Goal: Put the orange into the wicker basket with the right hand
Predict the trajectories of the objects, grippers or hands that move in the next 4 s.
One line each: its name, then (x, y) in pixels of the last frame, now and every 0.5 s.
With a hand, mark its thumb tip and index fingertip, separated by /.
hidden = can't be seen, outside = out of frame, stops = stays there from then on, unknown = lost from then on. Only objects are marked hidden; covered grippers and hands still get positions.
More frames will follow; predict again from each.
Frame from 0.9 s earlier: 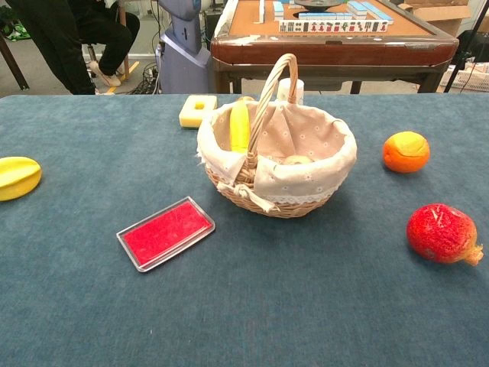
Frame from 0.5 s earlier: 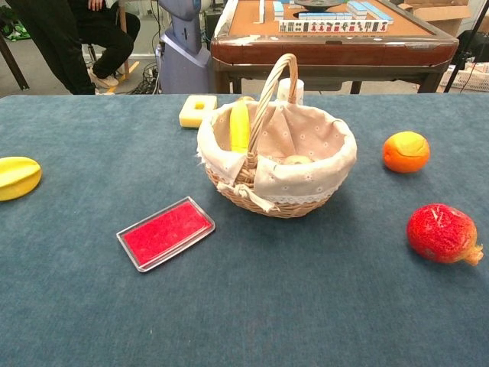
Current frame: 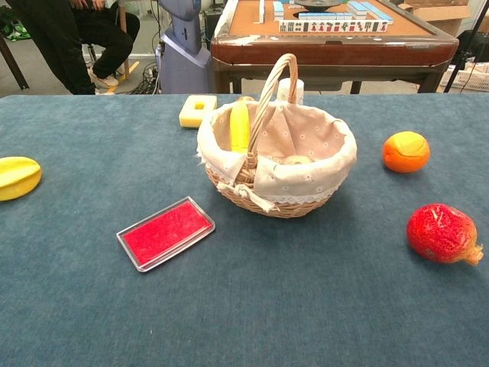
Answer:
orange: (406, 151) (406, 151) (406, 151) (404, 150) (389, 132) (369, 101) (309, 127) (268, 151) (270, 151)
right robot hand: outside (470, 151)/(423, 86) (437, 156)/(401, 101) (413, 165)/(385, 123) (394, 150)/(371, 115) (375, 122)/(347, 82) (356, 120)/(320, 64) (417, 101)/(380, 34) outside

